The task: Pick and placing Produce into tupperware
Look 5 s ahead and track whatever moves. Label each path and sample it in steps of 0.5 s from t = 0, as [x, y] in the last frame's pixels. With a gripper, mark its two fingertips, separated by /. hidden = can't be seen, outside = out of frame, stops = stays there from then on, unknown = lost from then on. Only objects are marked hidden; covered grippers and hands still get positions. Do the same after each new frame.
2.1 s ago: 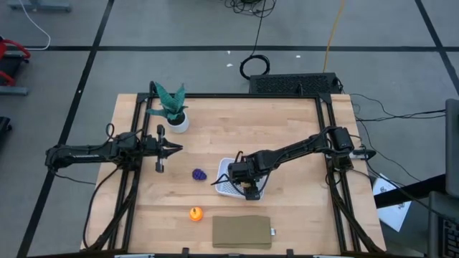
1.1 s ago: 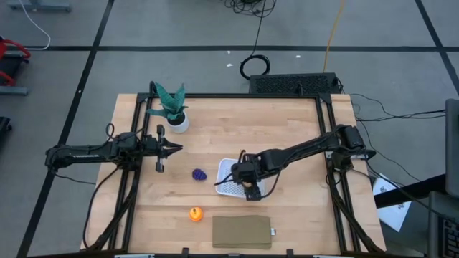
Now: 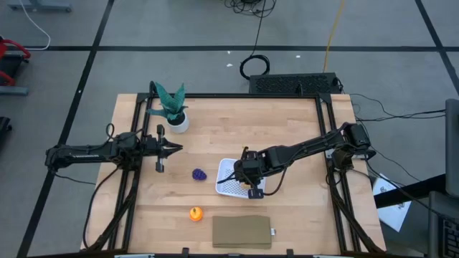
robot's right gripper: [245, 179]/[245, 179] [248, 175]/[248, 175] [254, 166]/[254, 166] [261, 145]/[261, 145] [277, 136]/[277, 136] [294, 136]/[294, 136] [299, 148]/[299, 148] [296, 147]/[296, 147] [297, 145]/[297, 145] [295, 148]/[295, 148] [294, 152]/[294, 152]

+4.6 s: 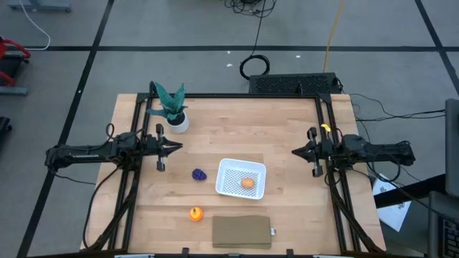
robot's left gripper: [183, 145]/[183, 146] [183, 145]/[183, 146] [182, 144]/[182, 145] [179, 144]/[179, 145] [189, 144]/[189, 146] [200, 158]/[200, 160] [202, 162]/[201, 163] [201, 164]/[201, 166] [199, 168]/[199, 169] [200, 167]/[198, 174] [204, 166]/[199, 183]

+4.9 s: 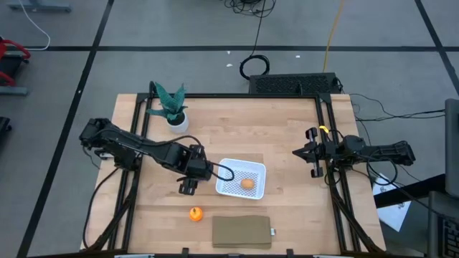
robot's left gripper: [202, 165]/[198, 181] [206, 168]/[200, 185] [205, 172]/[199, 189] [203, 169]/[197, 186] [203, 168]/[197, 184] [202, 170]/[198, 182] [201, 172]/[198, 180] [199, 169]/[197, 177] [205, 163]/[202, 172] [203, 159]/[199, 169] [203, 156]/[200, 167]

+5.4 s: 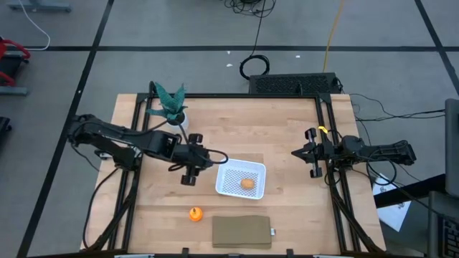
purple grapes: hidden [217, 171] [229, 176] hidden hidden hidden hidden hidden hidden hidden hidden
robot's left gripper: [208, 157]/[206, 168] [219, 165]/[217, 176] [233, 169]/[230, 180] [240, 171]/[238, 181] [242, 171]/[240, 181] [239, 174]/[236, 183] [239, 174]/[233, 183] [239, 174]/[234, 183] [239, 172]/[234, 181] [239, 171]/[234, 180] [236, 170]/[231, 178]

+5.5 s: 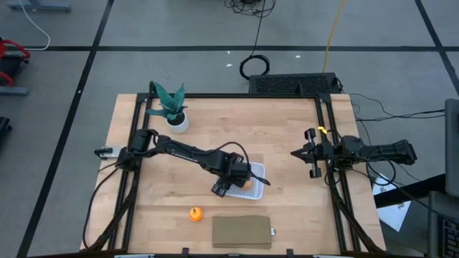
robot's left gripper: [235, 173]/[230, 181] [235, 175]/[230, 184] [237, 174]/[230, 186] [243, 172]/[238, 183] [231, 176]/[231, 176] [233, 170]/[233, 170] [233, 167]/[233, 167] [224, 160]/[224, 160] [211, 164]/[211, 164] [195, 158]/[195, 158] [192, 163]/[192, 163]

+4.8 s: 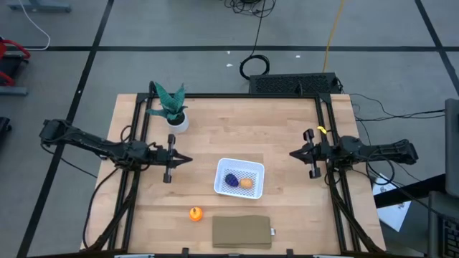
robot's left gripper: [192, 160]/[192, 160] [191, 167]/[191, 167] [191, 168]/[191, 168] [188, 176]/[188, 176] [189, 186]/[189, 186] [192, 197]/[192, 197] [195, 205]/[194, 205] [194, 205]/[193, 206] [194, 202]/[188, 215] [196, 203]/[187, 223] [198, 204]/[189, 223]

